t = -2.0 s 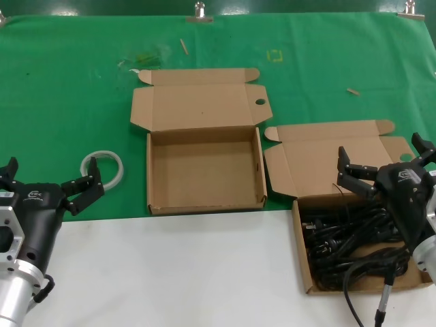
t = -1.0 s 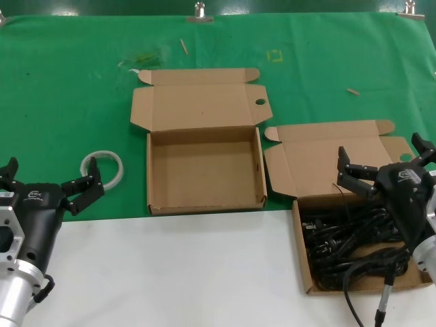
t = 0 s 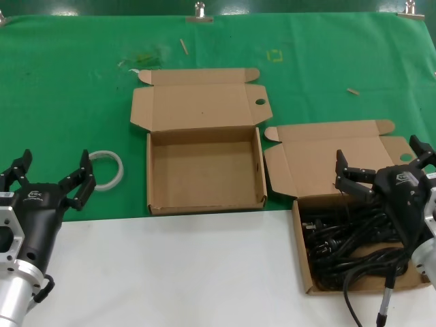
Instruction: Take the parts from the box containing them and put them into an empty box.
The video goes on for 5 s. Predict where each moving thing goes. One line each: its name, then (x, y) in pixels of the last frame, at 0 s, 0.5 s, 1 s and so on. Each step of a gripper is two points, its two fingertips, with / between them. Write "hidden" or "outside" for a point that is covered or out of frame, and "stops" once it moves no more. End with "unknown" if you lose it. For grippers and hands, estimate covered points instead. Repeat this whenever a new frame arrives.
bundled black power cord: (354, 238) (354, 238) (354, 238) (354, 238) (354, 238) (354, 238) (354, 238) (353, 238) (353, 238) (353, 237) (354, 229)
robot's left gripper: (30, 153)/(84, 154) (43, 150)/(74, 150) (54, 148)/(64, 148) stops
robot's right gripper: (340, 154)/(410, 140) (329, 162)/(397, 141) (319, 179)/(373, 133) (352, 243)/(357, 170) (416, 250)/(391, 186) (418, 250)/(387, 189) (413, 254)/(382, 195) (402, 243)/(377, 194) (393, 234)/(379, 205) (388, 227)/(382, 214) (390, 213)/(387, 206)

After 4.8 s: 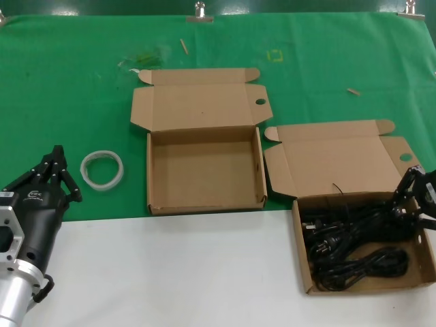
bundled black power cord: (355, 234) (354, 222) (305, 193) (255, 171) (222, 165) (219, 173) (214, 167) (206, 165) (207, 168) (206, 162) (205, 160)
robot's right gripper: (389, 219)/(385, 212) (391, 203)/(388, 196) (352, 171)/(350, 164) (290, 155)/(287, 148) (254, 147)/(252, 141) (252, 161)/(250, 154) (247, 156)/(245, 149) (238, 152)/(237, 146) (240, 158)/(238, 151) (239, 161)/(237, 151) (238, 164)/(233, 145)

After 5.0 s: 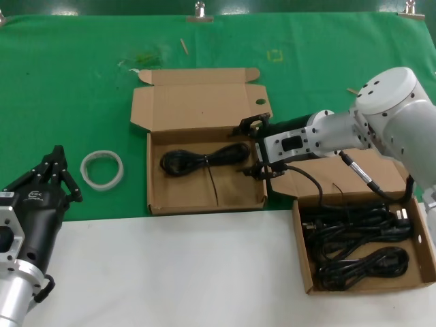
robot's left gripper: (57, 148)/(61, 148) (57, 148)/(61, 148) (57, 148)/(62, 148) (52, 148)/(66, 148) (40, 150)/(77, 151) (23, 156)/(90, 156) (17, 158)/(93, 159) stops
robot's right gripper: (238, 164)/(233, 145) (243, 172)/(232, 129) (248, 173)/(237, 115) (239, 171)/(242, 110) (239, 165)/(262, 108) (256, 158)/(298, 111) (289, 153)/(347, 121) (334, 149)/(403, 135) (340, 148)/(410, 137) stops

